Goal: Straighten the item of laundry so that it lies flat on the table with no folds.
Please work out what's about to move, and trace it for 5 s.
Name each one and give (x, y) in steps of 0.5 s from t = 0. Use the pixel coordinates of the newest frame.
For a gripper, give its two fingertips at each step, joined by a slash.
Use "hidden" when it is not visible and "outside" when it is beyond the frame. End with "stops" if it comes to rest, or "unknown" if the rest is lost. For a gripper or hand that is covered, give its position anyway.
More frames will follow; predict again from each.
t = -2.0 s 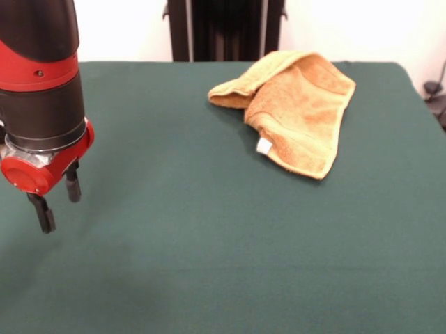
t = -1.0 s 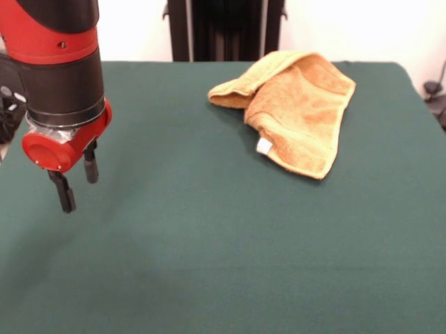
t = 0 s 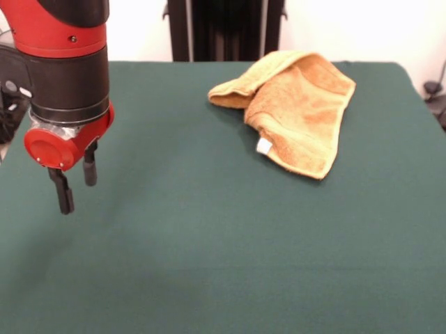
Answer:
gripper: (94, 187)/(77, 207) (96, 185)/(80, 205) (114, 185)/(100, 205) (117, 183)/(103, 203) (118, 179)/(104, 198) (117, 174)/(102, 191) (121, 173)/(107, 190) (134, 174)/(121, 190) (145, 171)/(133, 188) (150, 168)/(138, 184) (155, 162)/(143, 177)

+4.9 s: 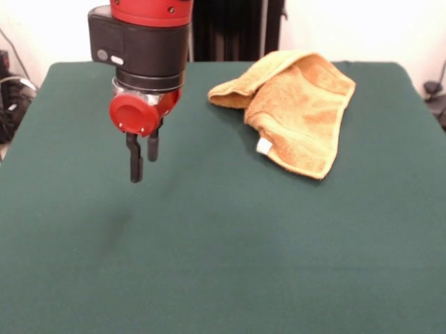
gripper: (154, 162)/(141, 178) (173, 155)/(158, 168) (188, 148)/(170, 160) (190, 143)/(170, 153) (194, 141)/(173, 151) (176, 139)/(152, 146) (168, 138)/(143, 144) (173, 137)/(149, 143) (179, 135)/(155, 141) (176, 138)/(152, 144) (180, 143)/(158, 150)

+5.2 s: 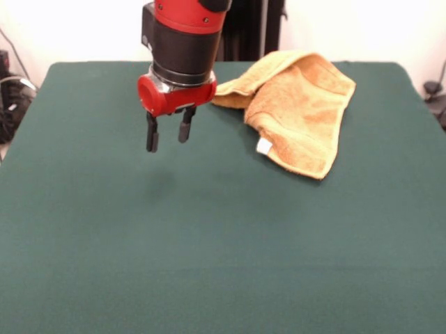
gripper: (181, 143)/(159, 150) (182, 145)/(159, 152) (183, 152)/(159, 158) (192, 173)/(168, 180) (208, 189)/(187, 197) (214, 191)/(194, 200) (215, 188)/(195, 197) (214, 184)/(193, 193) (215, 183)/(195, 192) (219, 187)/(199, 196) (225, 190)/(206, 199)

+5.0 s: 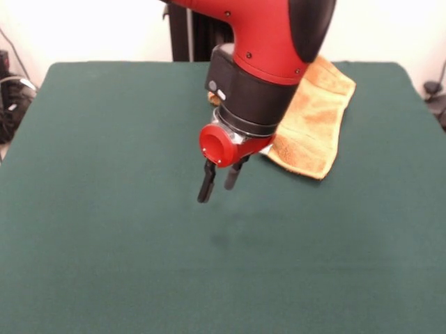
gripper: (227, 191)/(208, 200) (232, 193)/(213, 203) (241, 191)/(223, 201) (248, 194)/(230, 204) (248, 196)/(229, 205) (260, 194)/(242, 203) (284, 189)/(268, 199) (301, 180)/(284, 188) (301, 171)/(283, 179) (293, 171)/(274, 177) (289, 173)/(270, 177)

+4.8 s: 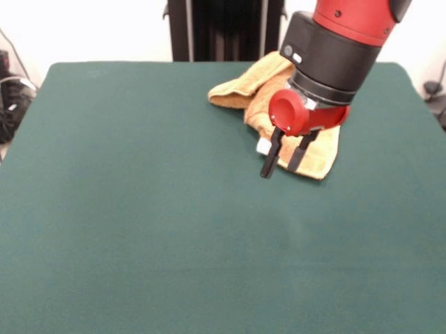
gripper: (291, 173)/(271, 178) (291, 173)/(272, 177) (304, 172)/(286, 177) (309, 171)/(291, 177) (320, 170)/(303, 176) (327, 170)/(311, 175) (314, 169)/(295, 171) (312, 168)/(293, 169) (311, 167)/(292, 169) (305, 164)/(287, 165) (302, 160)/(284, 162)

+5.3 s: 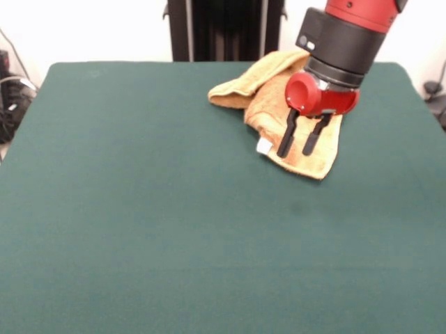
gripper: (305, 157)/(286, 159) (311, 153)/(292, 154) (312, 153)/(293, 154) (311, 157)/(293, 159) (307, 162)/(290, 165) (306, 165)/(289, 167) (303, 168)/(287, 171) (300, 175)/(284, 178) stops

